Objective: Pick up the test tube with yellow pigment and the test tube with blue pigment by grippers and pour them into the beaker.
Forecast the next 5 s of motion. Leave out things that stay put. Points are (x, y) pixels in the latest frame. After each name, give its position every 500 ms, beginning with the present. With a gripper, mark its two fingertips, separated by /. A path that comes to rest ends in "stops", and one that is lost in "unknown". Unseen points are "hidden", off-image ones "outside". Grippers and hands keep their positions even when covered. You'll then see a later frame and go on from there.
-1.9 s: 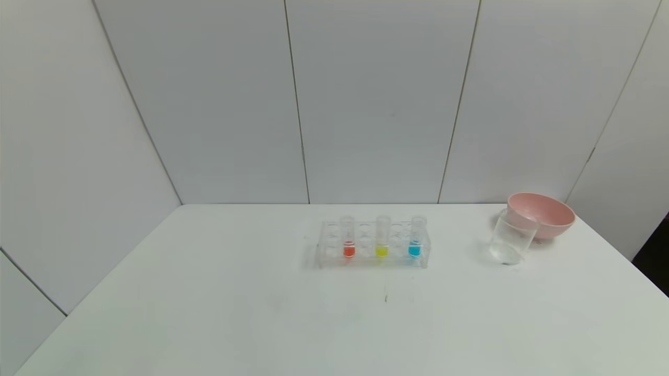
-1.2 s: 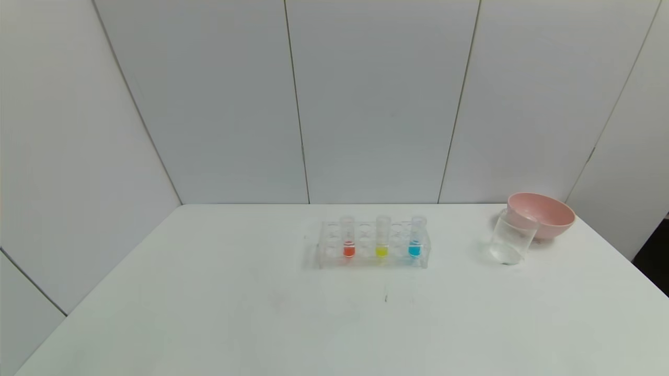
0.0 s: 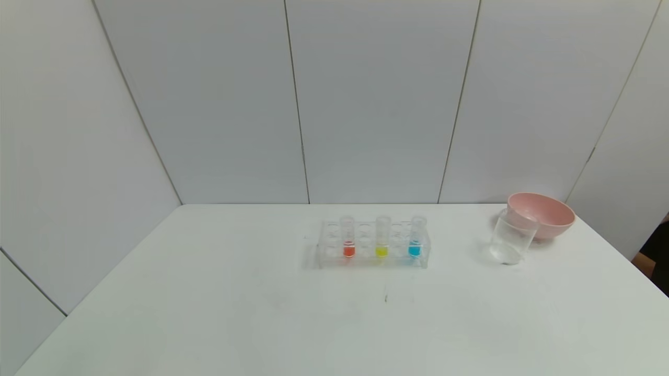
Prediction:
robot's right gripper: outside (640, 285)/outside (539, 237)/(600, 236) (429, 251)/(487, 248) (370, 263)/(427, 257) (360, 260)/(413, 255) (362, 245)/(411, 241) (364, 236)/(410, 233) (367, 230)/(411, 227) stops

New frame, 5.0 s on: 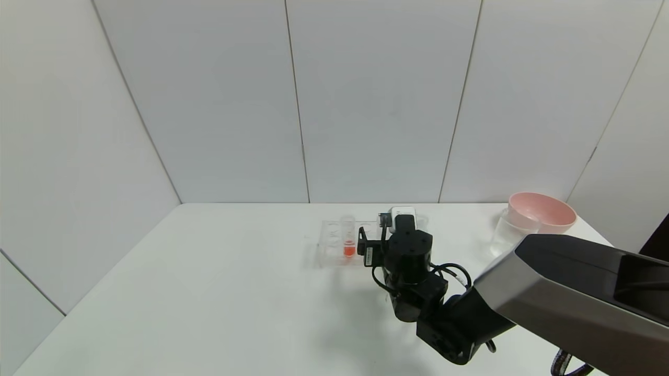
test tube with yellow pigment: (383, 239) (383, 239) (383, 239) (383, 238) (389, 226) (391, 219) (393, 212) (426, 213) (517, 203) (556, 197) (573, 192)
robot's right gripper: (368, 227)/(410, 227) (371, 226)/(409, 226) (385, 227)/(397, 227) (386, 228)/(398, 228) (389, 212)/(401, 212) (389, 195)/(402, 196) (385, 197)/(399, 197) (423, 199)/(436, 196) (520, 192)/(527, 187) (567, 195)/(573, 188) (568, 193)/(573, 186)

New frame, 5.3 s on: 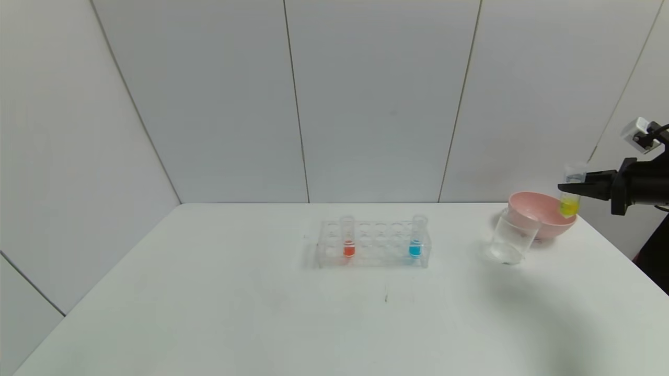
test tube with yellow pigment: (572, 190) (575, 191) (572, 200) (569, 210) (569, 215) stops
robot's right gripper: (565, 187)/(569, 181) (566, 189)/(570, 183) (558, 191)/(563, 185) (557, 215)/(561, 207) (559, 218)/(563, 209) stops

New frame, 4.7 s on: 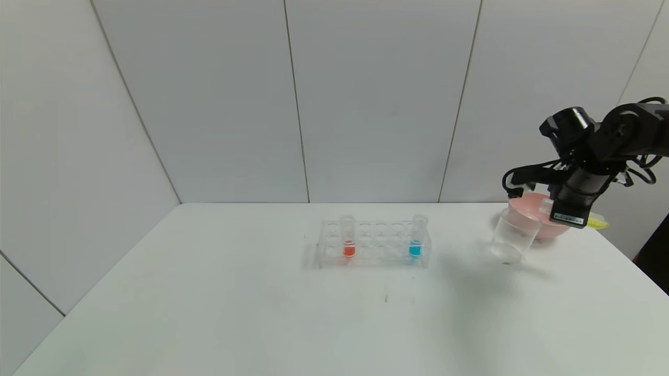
test tube with yellow pigment: (574, 215) (574, 213) (573, 210) (569, 208) (572, 205) (567, 193) (561, 164) (559, 141) (570, 148) (553, 166) (548, 185)
robot's right gripper: (561, 221)/(564, 210) (562, 218)/(564, 207) (562, 217)/(563, 205) (558, 215)/(558, 203) (561, 211)/(560, 199) (555, 202)/(556, 191) (540, 160)/(549, 155) (557, 134)/(567, 133) (564, 146)/(575, 146) (546, 162)/(556, 162) (533, 175)/(541, 175)

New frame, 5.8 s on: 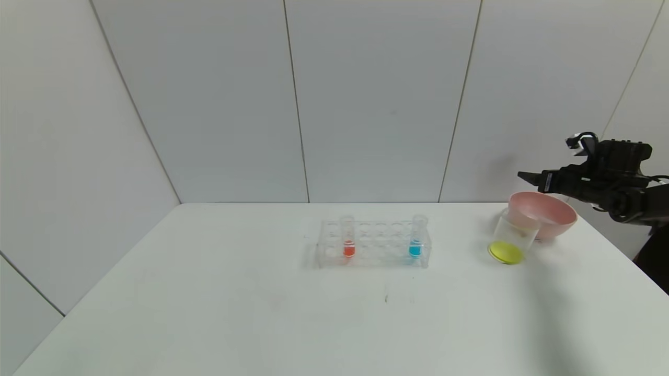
test tube with blue pigment: (416, 239) (416, 239) (416, 239) (416, 239) (416, 239) (416, 239) (416, 239) (416, 239) (416, 239) (418, 234) (421, 223)
robot's right gripper: (522, 175)/(547, 175) (511, 169)/(541, 170) (499, 185)/(540, 186) (482, 214)/(533, 214) (432, 244)/(485, 240) (406, 243)/(455, 241) (398, 232)/(443, 231) (399, 226)/(441, 225) (405, 227)/(430, 226) (413, 227)/(424, 227) (416, 210)/(427, 209)

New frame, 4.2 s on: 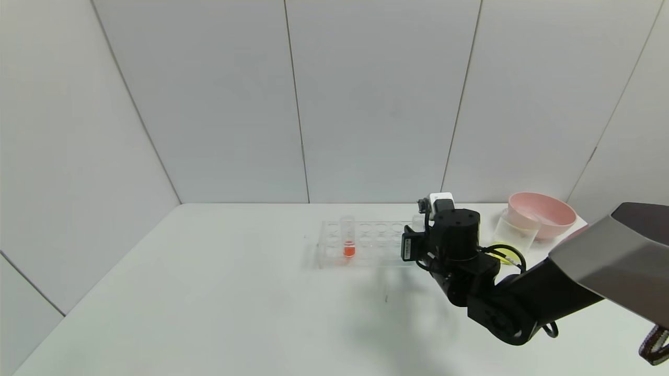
test tube with blue pigment: (416, 239) (419, 231) (422, 216) (425, 214) (476, 219) (540, 226) (572, 224) (587, 218) (586, 218) (586, 219) (582, 214)
robot's right gripper: (410, 227)/(426, 226) (414, 223)/(425, 223) (416, 203)/(428, 202) (418, 201)/(430, 200) (447, 202)/(458, 199) (533, 212)/(539, 206) (594, 223)/(599, 214) (597, 214)/(601, 205) (572, 214)/(576, 206) (581, 216)/(583, 207) (572, 210)/(575, 201)

